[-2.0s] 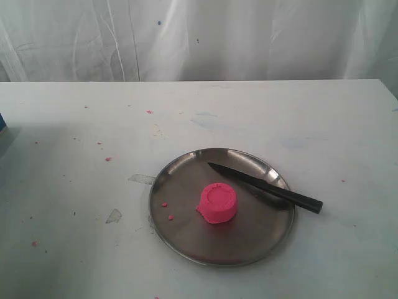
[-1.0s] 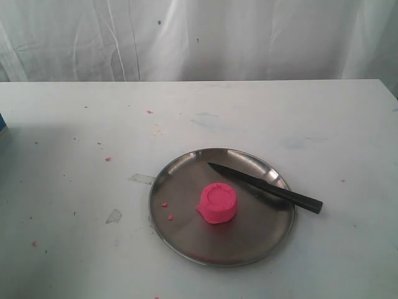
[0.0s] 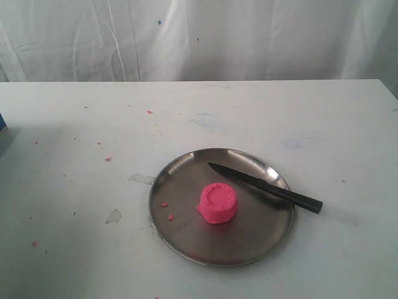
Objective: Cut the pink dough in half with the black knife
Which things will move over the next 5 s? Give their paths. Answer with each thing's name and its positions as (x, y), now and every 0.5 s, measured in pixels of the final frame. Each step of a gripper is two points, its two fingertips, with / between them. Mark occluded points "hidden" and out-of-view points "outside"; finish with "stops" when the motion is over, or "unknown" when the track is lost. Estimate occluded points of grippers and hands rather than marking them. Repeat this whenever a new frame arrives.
right gripper: outside outside outside outside (386, 194)/(387, 178) (342, 192)/(344, 180) (298, 189)/(301, 181) (288, 189)/(292, 181) (281, 179)/(289, 167) (280, 189)/(297, 172) (284, 206)/(303, 186)

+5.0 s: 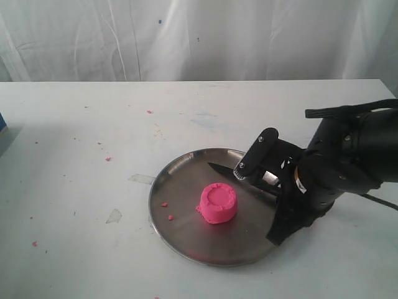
right gripper: (284, 206)/(303, 186) (285, 211)/(305, 189) (285, 211)/(306, 189) (285, 210)/(306, 190) (285, 209)/(305, 191) (285, 209)/(304, 192) (286, 208)/(303, 192) (286, 207)/(302, 192) (288, 203)/(296, 195) (288, 202)/(292, 198) (288, 203)/(292, 199)

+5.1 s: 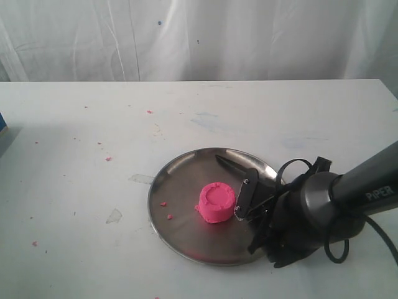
black knife: (264, 184) (262, 170) (263, 144) (249, 142) (231, 147) (213, 153) (214, 148) (231, 108) (251, 91) (256, 92) (251, 113)
right gripper: (288, 203)/(292, 199) (286, 190)/(290, 186) (286, 166)/(291, 161) (274, 162)/(278, 157) (258, 165)/(261, 159) (243, 168)/(244, 161) (244, 165)/(246, 158) (260, 129)/(262, 122) (279, 116)/(281, 109) (283, 117)/(285, 109) (276, 133)/(278, 126)

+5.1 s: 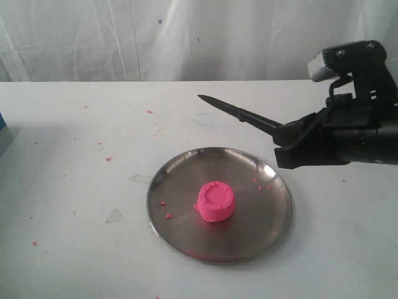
black knife: (250, 118) (233, 144) (229, 173) (243, 183) (254, 195) (257, 199) (252, 201) (246, 203) (248, 204) stops
left gripper: outside outside (140, 136)/(139, 131) (174, 153)/(174, 149) (172, 158)/(172, 153) (172, 158)/(171, 154) (172, 158)/(171, 154) (172, 158)/(171, 153) (210, 143)/(209, 138) (210, 158)/(210, 154) (208, 166)/(208, 162)
right gripper: (274, 137)/(276, 130) (263, 161)/(265, 153) (259, 185)/(262, 177) (269, 195)/(271, 188) (283, 211)/(286, 203) (284, 215)/(288, 208) (279, 219)/(282, 211) (272, 223)/(275, 216) (275, 229)/(279, 221) (276, 231)/(279, 224) (276, 232)/(280, 225)

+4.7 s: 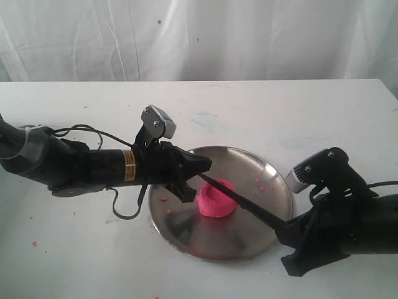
black knife: (249, 206) (249, 206) (249, 206) (249, 207) (249, 207) (249, 208) (249, 209) (249, 212) (249, 216) (249, 217) (249, 220)
left gripper: (210, 165)/(210, 161) (207, 167)/(207, 163) (209, 165)/(209, 161) (209, 167)/(209, 164) (209, 169)/(209, 165) (207, 170)/(207, 166) stops
right gripper: (276, 232)/(280, 225) (276, 232)/(280, 225) (276, 232)/(280, 225) (276, 232)/(280, 225) (276, 233)/(280, 225) (276, 233)/(280, 226) (277, 233)/(280, 226) (277, 239)/(281, 232) (277, 246)/(282, 240) (277, 249)/(282, 242) (277, 254)/(282, 247)

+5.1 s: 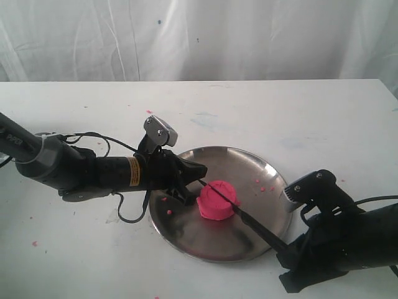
left gripper: (206, 172)/(206, 168) (206, 172)/(206, 169) (206, 174)/(206, 170) (204, 175)/(205, 172) (202, 178)/(203, 174) (200, 179)/(201, 175) (201, 179)/(201, 175) (203, 178)/(204, 174) (200, 171)/(201, 167) (178, 136)/(178, 132) (156, 102)/(155, 98)

